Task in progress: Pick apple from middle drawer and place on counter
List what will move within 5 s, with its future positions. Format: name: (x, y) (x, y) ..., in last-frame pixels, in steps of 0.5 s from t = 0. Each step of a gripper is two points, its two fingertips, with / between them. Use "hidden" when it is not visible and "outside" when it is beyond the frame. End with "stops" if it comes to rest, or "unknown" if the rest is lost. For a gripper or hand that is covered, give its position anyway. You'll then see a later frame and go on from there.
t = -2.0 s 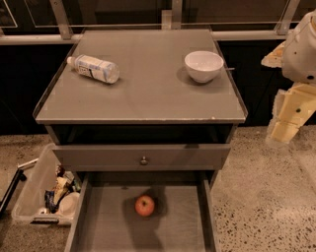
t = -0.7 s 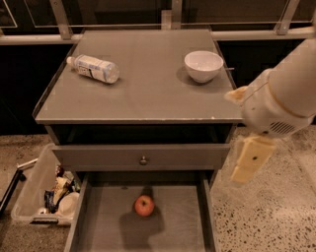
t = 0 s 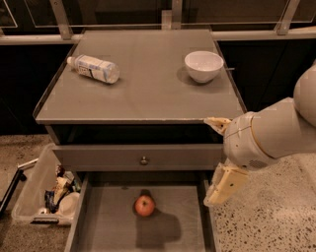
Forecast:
robot gripper with cream fingers: (204, 120)/(207, 204) (201, 122)/(202, 205) (195, 130)/(194, 207) (194, 135)/(189, 207) (192, 141)/(184, 209) (189, 145)/(180, 212) (188, 146)/(180, 213) (181, 157)/(172, 221) (174, 166)/(165, 227) (168, 172)/(159, 230) (163, 176)/(154, 231)

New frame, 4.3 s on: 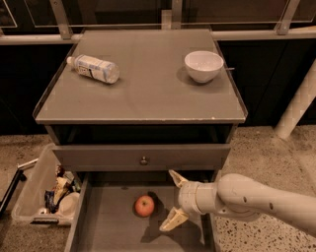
robot gripper with cream fingers: (169, 171)/(160, 229) (164, 175)/(155, 231) (159, 179)/(150, 232) (155, 181)/(146, 232) (151, 180)/(142, 229) (151, 182)/(140, 231) (150, 184)/(139, 232) (148, 187)/(137, 229) (143, 195)/(136, 219) (144, 195)/(138, 218) (149, 195)/(143, 219)

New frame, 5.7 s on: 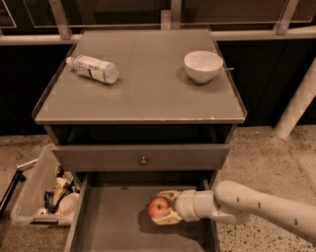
red apple: (159, 209) (167, 201) (174, 184) (176, 168) (177, 161) (177, 151) (174, 135) (164, 112) (157, 88) (151, 82) (150, 83)
robot gripper with cream fingers: (157, 194)/(152, 220) (165, 186)/(161, 213) (171, 169)/(167, 197) (172, 153)/(169, 182) (173, 145)/(170, 175) (172, 134)/(170, 166) (167, 117)/(167, 153) (157, 93)/(158, 130) (150, 69)/(150, 104) (147, 65)/(144, 96) (147, 67)/(140, 95)

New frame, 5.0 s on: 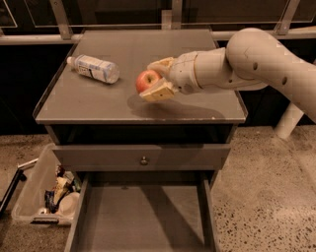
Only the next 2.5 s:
robot gripper with cream fingers: (147, 67)/(140, 95) (152, 67)/(141, 91) (155, 67)/(142, 89) (157, 68)/(143, 89) stops

